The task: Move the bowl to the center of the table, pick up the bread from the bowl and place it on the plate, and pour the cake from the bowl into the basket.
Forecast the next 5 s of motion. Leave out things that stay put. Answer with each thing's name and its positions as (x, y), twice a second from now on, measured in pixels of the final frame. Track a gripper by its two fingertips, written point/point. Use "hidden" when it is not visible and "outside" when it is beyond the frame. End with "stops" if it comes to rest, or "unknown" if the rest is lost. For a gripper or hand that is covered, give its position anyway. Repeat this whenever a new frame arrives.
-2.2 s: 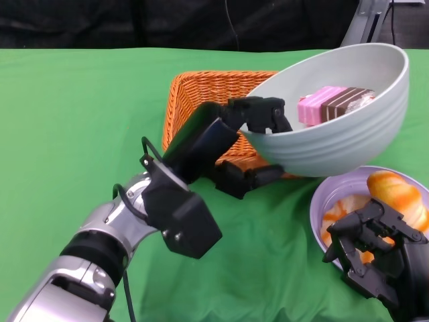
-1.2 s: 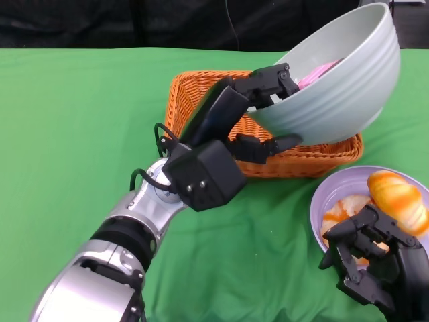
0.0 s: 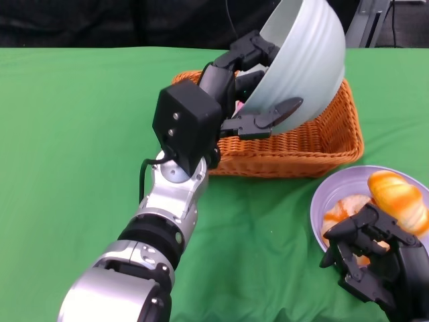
pale blue bowl: (294, 64) (289, 62) (285, 61) (284, 64) (287, 70) (290, 77) (291, 77) (292, 76) (298, 68) (305, 60) (306, 48)
pink and brown cake slice: (257, 103) hidden hidden hidden hidden (229, 142) stops
left three-fingered gripper: (302, 101)/(286, 60) (295, 86)/(276, 49) (288, 71)/(267, 37) (285, 65)/(263, 35) (286, 65)/(264, 39) (287, 64)/(265, 43) (283, 57)/(262, 45) (278, 48)/(258, 47) (277, 37)/(258, 40) (276, 26)/(258, 34) (282, 21)/(258, 20)
right three-fingered gripper: (332, 240)/(321, 266) (331, 239)/(321, 266) (331, 238)/(321, 266) (329, 238)/(319, 266) (326, 238)/(316, 266) (324, 238)/(313, 265) (322, 238)/(311, 265) stops

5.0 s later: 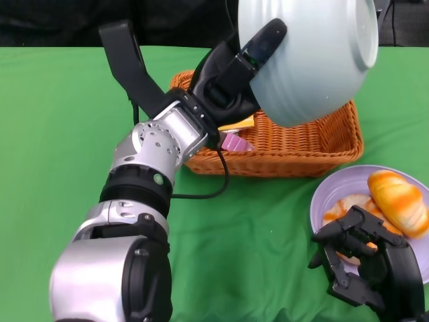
pale blue bowl: (306, 48) (308, 27) (292, 27) (255, 54) (231, 97) (208, 141) (189, 184) (190, 223) (188, 244) (190, 238) (198, 234)
left three-fingered gripper: (282, 21)/(258, 20) (299, 21)/(265, 0) (280, 67)/(268, 10) (236, 123)/(238, 85) (209, 171)/(215, 143) (182, 218)/(192, 202) (158, 262)/(172, 255) (149, 292)/(161, 288) (143, 312)/(154, 311) (150, 306)/(163, 306) (161, 301)/(187, 287)
right three-fingered gripper: (320, 240)/(309, 267) (322, 233)/(312, 259) (324, 227)/(314, 252) (335, 220)/(326, 245) (340, 214)/(331, 239) (345, 207)/(336, 232) (349, 202)/(340, 227) (349, 201)/(340, 226) (349, 200)/(340, 225) (347, 202)/(338, 227) (345, 205)/(336, 230)

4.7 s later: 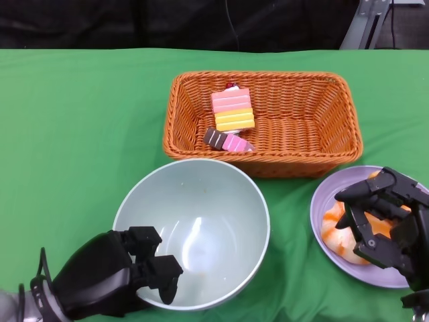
pale blue bowl: (192, 235) (202, 233) (202, 233) (202, 233) (202, 233) (202, 233) (202, 233) (187, 234) (190, 233) (198, 232) (202, 232)
left three-fingered gripper: (154, 303)/(168, 303) (166, 299)/(200, 277) (160, 315)/(207, 266) (160, 321)/(208, 240) (165, 280)/(205, 208) (169, 226)/(193, 194) (166, 211)/(180, 214) (159, 239)/(168, 266) (158, 236)/(168, 262) (160, 230)/(170, 253) (170, 231)/(180, 252)
right three-fingered gripper: (346, 203)/(337, 227) (345, 206)/(336, 231) (345, 210)/(336, 235) (345, 214)/(336, 239) (344, 215)/(335, 240) (344, 216)/(334, 241) (347, 219)/(336, 243) (347, 247)/(335, 274) (344, 244)/(332, 270) (341, 237)/(329, 262) (324, 235)/(312, 258)

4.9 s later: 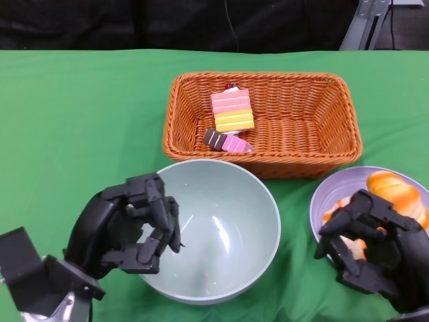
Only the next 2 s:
left three-fingered gripper: (167, 231)/(177, 252) (184, 231)/(194, 252) stops
right three-fingered gripper: (328, 234)/(316, 258) (308, 240)/(299, 259) stops

